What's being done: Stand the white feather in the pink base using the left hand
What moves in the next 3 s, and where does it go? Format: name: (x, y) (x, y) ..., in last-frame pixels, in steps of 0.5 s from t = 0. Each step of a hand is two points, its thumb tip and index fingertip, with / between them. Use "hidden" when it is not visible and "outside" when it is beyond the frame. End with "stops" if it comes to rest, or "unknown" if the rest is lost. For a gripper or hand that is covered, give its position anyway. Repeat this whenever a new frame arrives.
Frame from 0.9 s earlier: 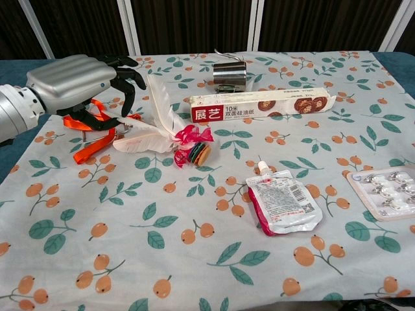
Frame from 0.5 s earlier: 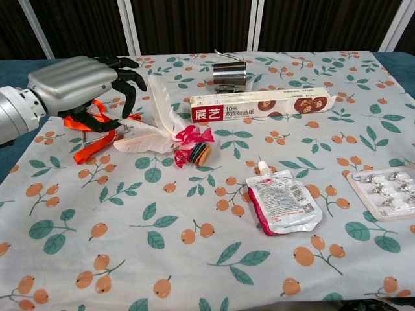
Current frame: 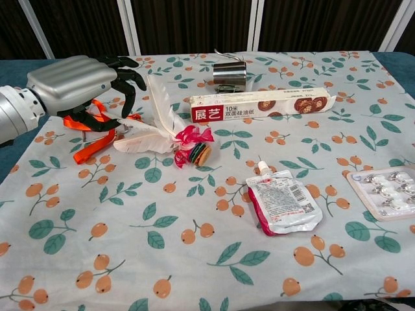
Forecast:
white feather shuttlecock with pink base: (166, 131) (168, 129) (182, 119) (202, 113) (211, 121) stops
left robot hand: (120, 122)/(124, 117) (128, 111)/(132, 106) (156, 91)/(160, 87) (196, 98)/(200, 95) (210, 117)/(230, 105) (214, 90)/(279, 14) outside

